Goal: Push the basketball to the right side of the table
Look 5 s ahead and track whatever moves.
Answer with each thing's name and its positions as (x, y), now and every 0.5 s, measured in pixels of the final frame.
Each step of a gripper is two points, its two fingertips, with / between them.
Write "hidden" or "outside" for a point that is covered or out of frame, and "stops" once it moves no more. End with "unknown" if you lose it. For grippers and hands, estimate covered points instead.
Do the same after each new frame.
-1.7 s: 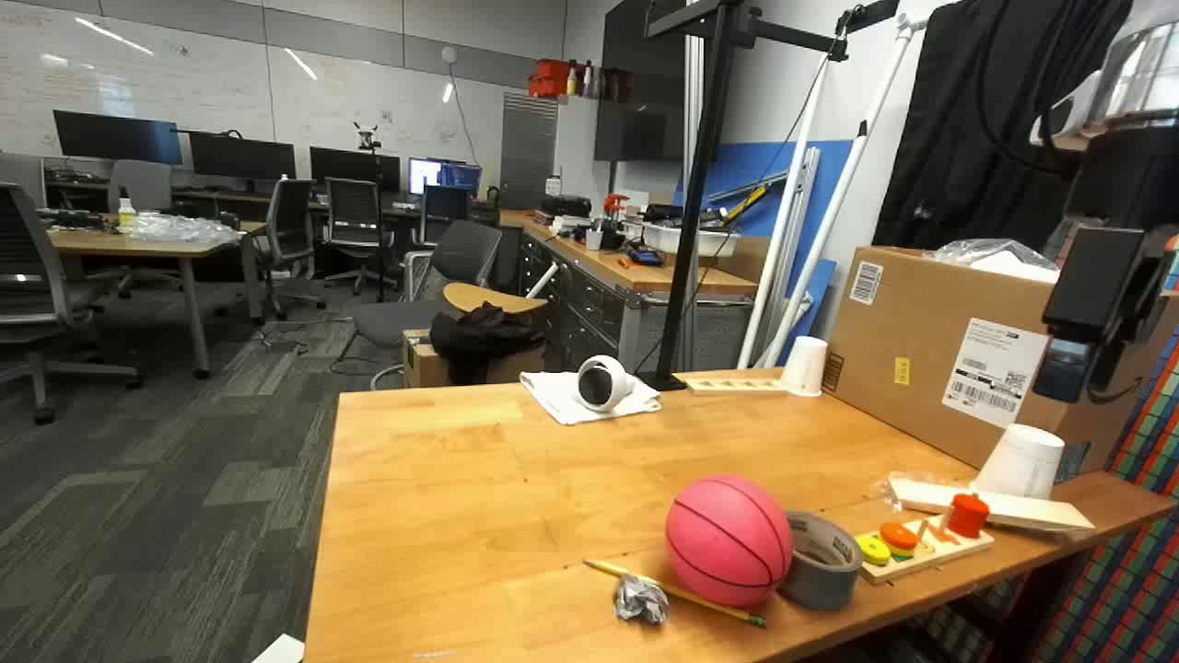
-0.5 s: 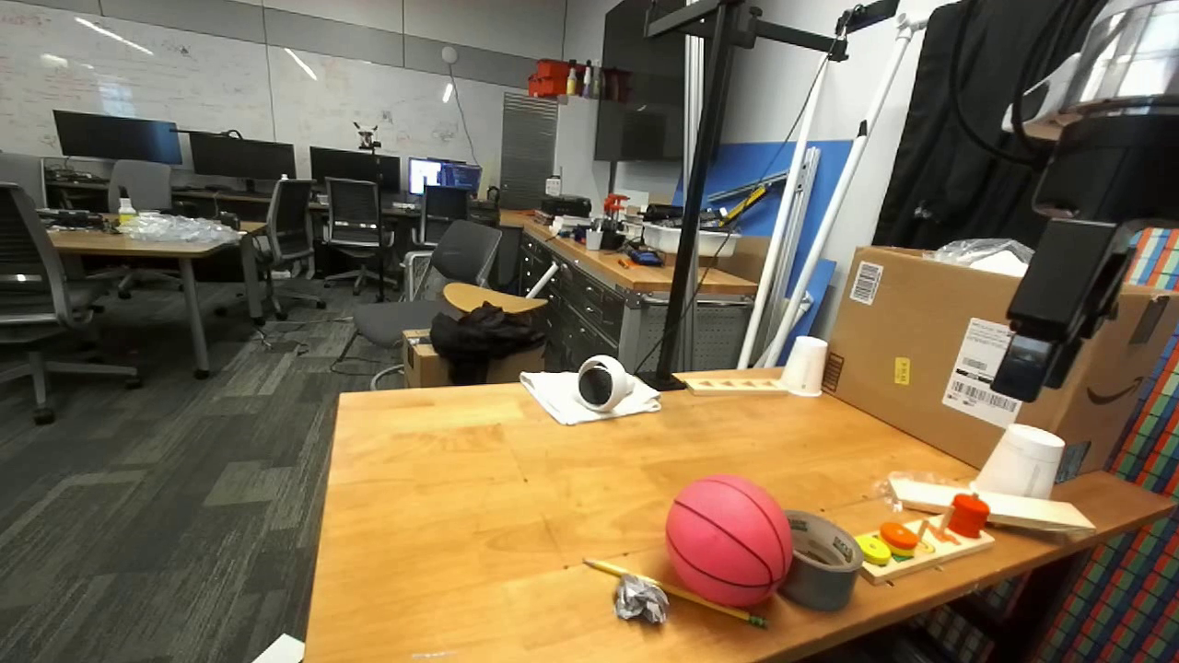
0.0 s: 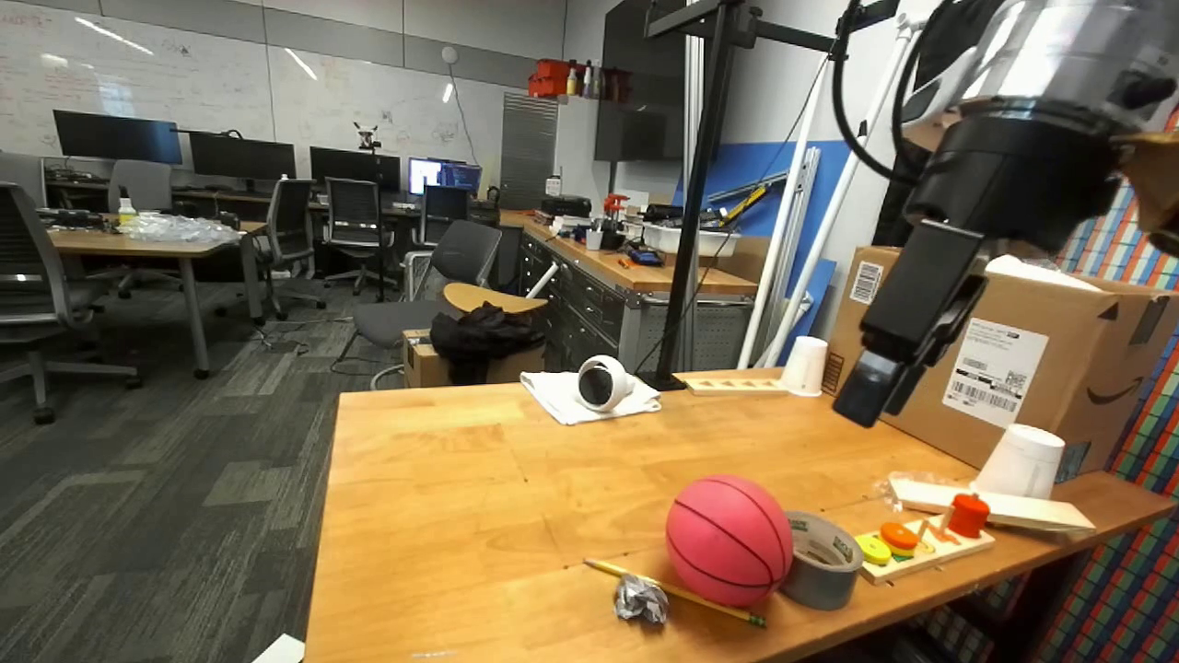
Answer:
pink basketball: (730, 540) (730, 540) (730, 540) (730, 540) (746, 520) (704, 472) (635, 416) (554, 416) (518, 440) (561, 458) (616, 475)
gray duct tape roll: (814, 560) (814, 560) (814, 560) (814, 560) (829, 556) (848, 553) (864, 552) stops
wooden peg toy with colorful pieces: (923, 541) (923, 541) (923, 541) (923, 541) (933, 540) (950, 541) (967, 543) stops
gripper: (880, 408)/(852, 420) (739, 510)/(719, 541) (700, 608)/outside (709, 656)/outside (685, 550)/(680, 611) (768, 379)/(761, 423) (756, 362)/(748, 414) (672, 457)/(664, 523) (606, 484)/(609, 559) (584, 458)/(594, 530) (527, 441)/(540, 513)

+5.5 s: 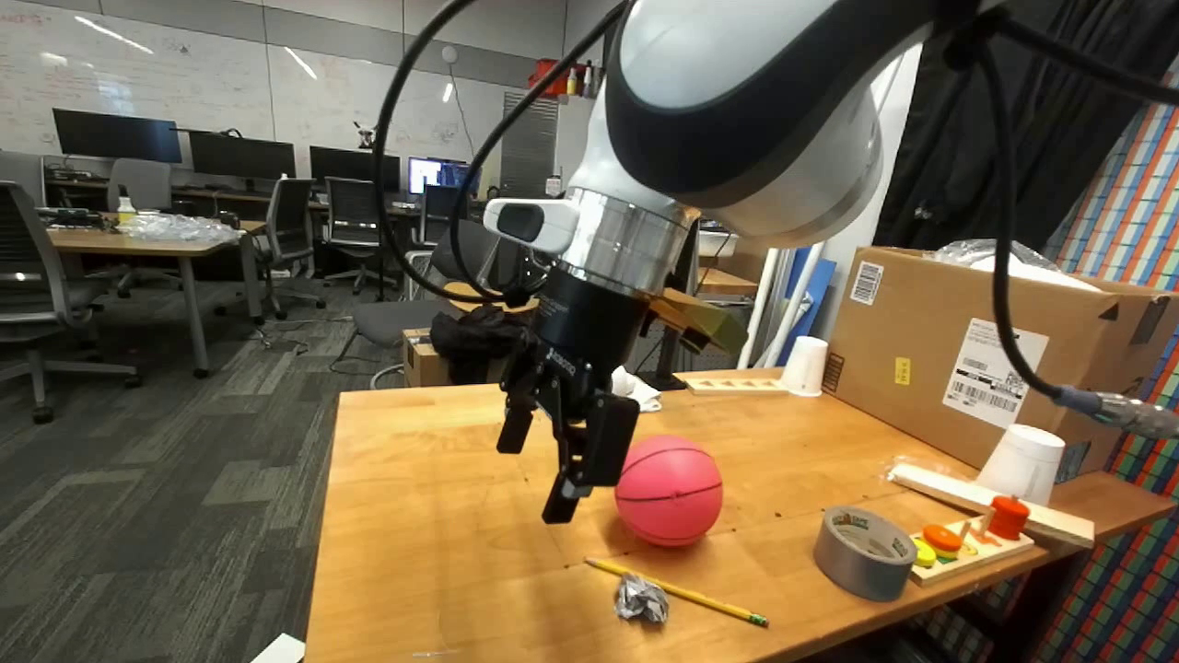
pink basketball: (667, 490) (669, 477) (696, 454) (713, 445) (658, 427) (604, 410) (564, 406) (559, 426) (579, 444) (586, 432) (594, 420)
gripper: (509, 454)/(554, 518) (574, 482)/(639, 524) (693, 418)/(748, 453) (786, 337)/(851, 380) (705, 401)/(786, 470) (626, 473)/(712, 556) (590, 491)/(670, 571) (546, 491)/(622, 566) (554, 457)/(621, 523) (572, 432)/(623, 485) (522, 438)/(565, 482)

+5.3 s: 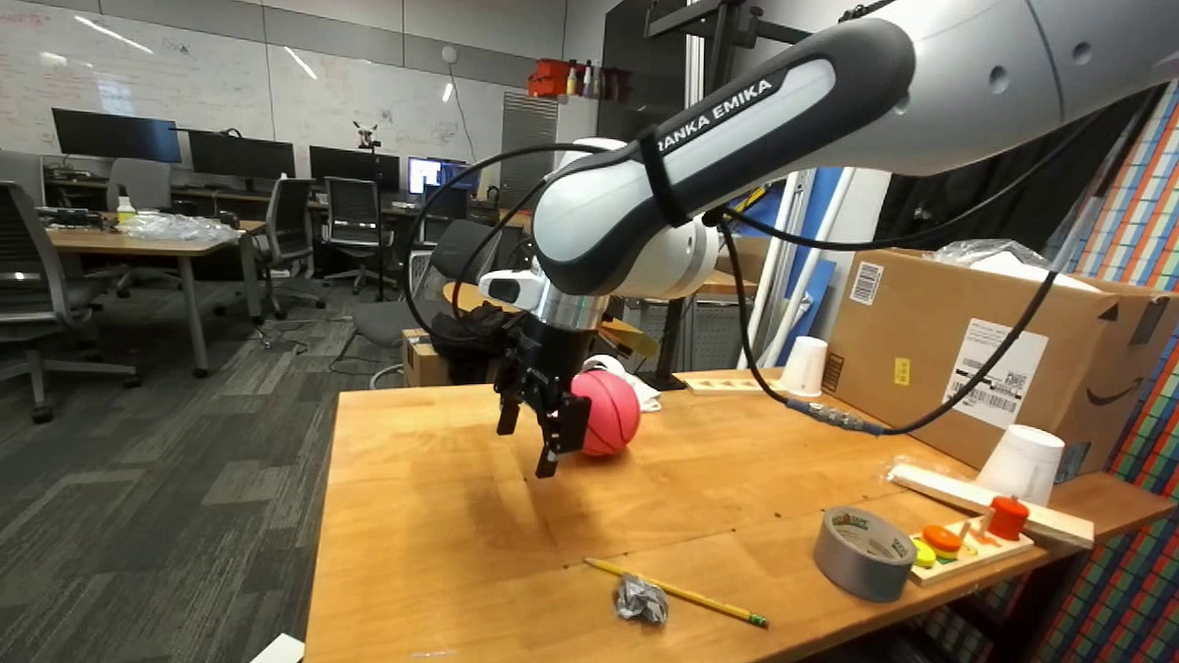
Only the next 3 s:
pink basketball: (599, 413) (600, 416) (629, 426) (715, 401) (787, 379) (883, 406) (920, 423)
gripper: (507, 437)/(545, 476) (500, 428)/(534, 466) (543, 427)/(573, 462) (684, 364)/(715, 396) (752, 307)/(790, 350) (757, 356)/(804, 411) (766, 394)/(812, 454)

